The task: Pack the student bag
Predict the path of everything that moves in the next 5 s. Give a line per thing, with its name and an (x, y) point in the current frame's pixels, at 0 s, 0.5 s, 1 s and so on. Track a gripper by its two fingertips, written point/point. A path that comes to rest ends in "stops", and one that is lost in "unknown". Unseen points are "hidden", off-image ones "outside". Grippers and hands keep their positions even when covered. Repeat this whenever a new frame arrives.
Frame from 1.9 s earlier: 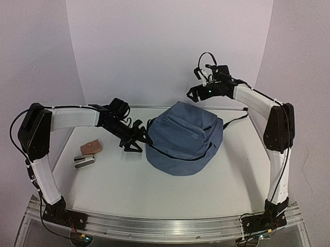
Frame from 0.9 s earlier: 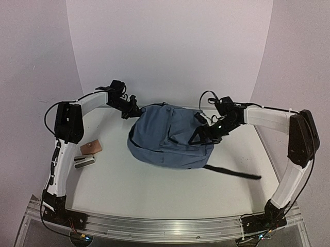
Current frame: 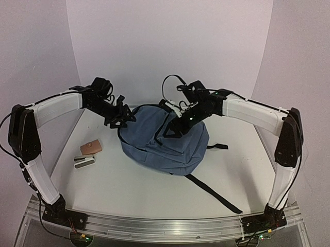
blue backpack: (164, 140) (164, 140) (164, 140) (166, 139) (168, 138) (168, 138) (168, 138) (169, 141) (171, 145) stops
robot's left gripper: (127, 125)/(135, 119) (131, 135)/(139, 129) (133, 136)/(142, 131) (147, 144)/(155, 140) (151, 141)/(154, 140) (147, 132)/(155, 132) (153, 139)/(154, 139) (155, 144)/(155, 144) (160, 151)/(160, 151) (163, 152)/(163, 152) (162, 154)/(170, 155)
robot's right gripper: (162, 138)/(167, 133) (155, 151)/(158, 147) (155, 141)/(155, 141) (159, 135)/(159, 135) (161, 134)/(161, 134) (161, 134)/(161, 134) (161, 134)/(161, 134) (172, 122)/(172, 122) (176, 115)/(176, 115) (174, 112)/(174, 112) (163, 112)/(168, 109)

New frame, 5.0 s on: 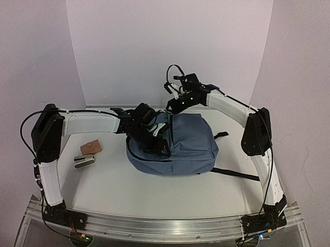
white stapler: (85, 161) (85, 161) (85, 161) (84, 163) (84, 164) (84, 166) (84, 166) (84, 166) (96, 156) (114, 126) (126, 108)
robot's left gripper: (162, 154)/(170, 155) (101, 152)/(120, 152) (83, 157)/(100, 165) (73, 150)/(89, 155) (89, 159)/(99, 159) (93, 157)/(108, 162) (80, 155)/(93, 166) (82, 162)/(93, 172) (98, 150)/(103, 152) (112, 123)/(118, 122) (125, 98)/(130, 95)
robot's right gripper: (163, 112)/(168, 109) (172, 105)/(185, 98) (174, 109)/(186, 104) (173, 111)/(184, 106) (174, 112)/(185, 106) (174, 111)/(185, 106) (174, 111)/(185, 106) (174, 111)/(185, 106) (176, 116)/(187, 111) (178, 118)/(188, 114) (171, 128)/(179, 124)

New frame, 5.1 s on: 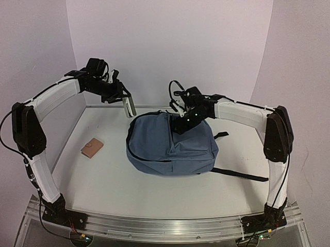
white stapler: (129, 106) (130, 105) (133, 104) (157, 109) (169, 122) (175, 128) (177, 129) (179, 130) hidden hidden hidden
robot's left gripper: (124, 98)/(130, 95) (122, 95)/(128, 92) (126, 97)/(131, 93) (155, 104)/(159, 99) (162, 116)/(166, 111) (168, 128)/(179, 116) (164, 118)/(173, 110) (172, 129)/(183, 117) (186, 125)/(195, 113) (157, 112)/(170, 100) (90, 142)/(105, 130)
robot's right gripper: (169, 133)/(178, 129) (166, 138)/(175, 133) (171, 126)/(171, 126) (176, 120)/(176, 120) (177, 121)/(177, 121) (180, 119)/(180, 119) stops

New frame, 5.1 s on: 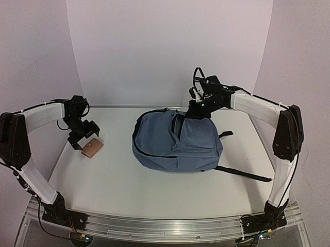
brown leather wallet: (92, 148) (92, 148) (93, 142) (93, 134) (93, 127) (132, 105) (160, 112) (158, 111) (157, 108) (166, 121) (173, 124)
robot's left gripper: (83, 148)/(98, 136) (77, 166)/(85, 151) (83, 154)/(85, 147) (86, 153)/(86, 151) (84, 128)/(84, 128) (121, 99)/(121, 99) (152, 108)/(152, 108) (149, 104)/(149, 104) (150, 102)/(150, 102) (159, 115)/(159, 115) (172, 112)/(172, 112)
robot's right gripper: (182, 119)/(182, 119) (182, 118)/(182, 118) (182, 118)/(182, 118) (182, 118)/(182, 118) (182, 118)/(182, 118) (180, 114)/(180, 114) (175, 109)/(182, 111) (167, 122)/(179, 120) (177, 125)/(177, 125) (176, 122)/(176, 122) (175, 122)/(175, 122)

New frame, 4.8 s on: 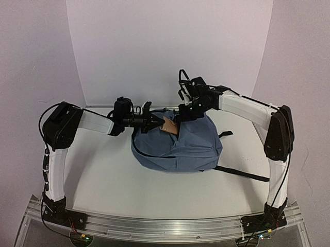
brown leather wallet: (170, 126) (176, 122) (177, 123) (173, 128) (172, 129) (175, 129) (178, 125) hidden hidden hidden hidden
robot's left gripper: (165, 121)/(165, 121) (174, 116)/(174, 116) (175, 117)/(175, 117) (161, 134)/(166, 129) (159, 135)/(166, 129) (167, 131)/(168, 130) (168, 124)/(168, 123) (183, 126)/(183, 125) (177, 130)/(181, 125) (155, 108)/(161, 100) (159, 114)/(166, 108)
robot's right gripper: (176, 121)/(176, 121) (175, 121)/(175, 121) (176, 120)/(176, 120) (175, 121)/(175, 121) (174, 120)/(174, 120) (174, 120)/(174, 120) (173, 121)/(173, 121) (172, 120)/(172, 120) (173, 121)/(173, 121) (169, 122)/(175, 124) (169, 128)/(173, 130)

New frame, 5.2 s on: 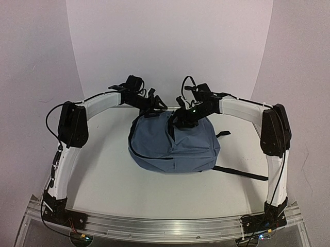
blue backpack: (174, 142) (174, 142) (170, 147) (166, 152) stops
robot's left gripper: (160, 114)/(167, 108) (152, 126)/(161, 120) (138, 143)/(148, 137) (138, 137)/(146, 132) (138, 123)/(145, 119) (150, 129)/(157, 126) (156, 137)/(159, 136) (158, 133)/(158, 133) (162, 125)/(168, 125) (165, 121)/(175, 120) (164, 123)/(174, 123)
robot's right gripper: (167, 125)/(173, 128) (181, 101)/(190, 103) (185, 122)/(192, 124) (186, 139)/(192, 141) (179, 131)/(183, 132) (161, 140)/(164, 140) (164, 141)/(166, 141) (167, 140)/(172, 140) (182, 116)/(189, 119) (181, 123)/(186, 126) (180, 128)/(182, 129)

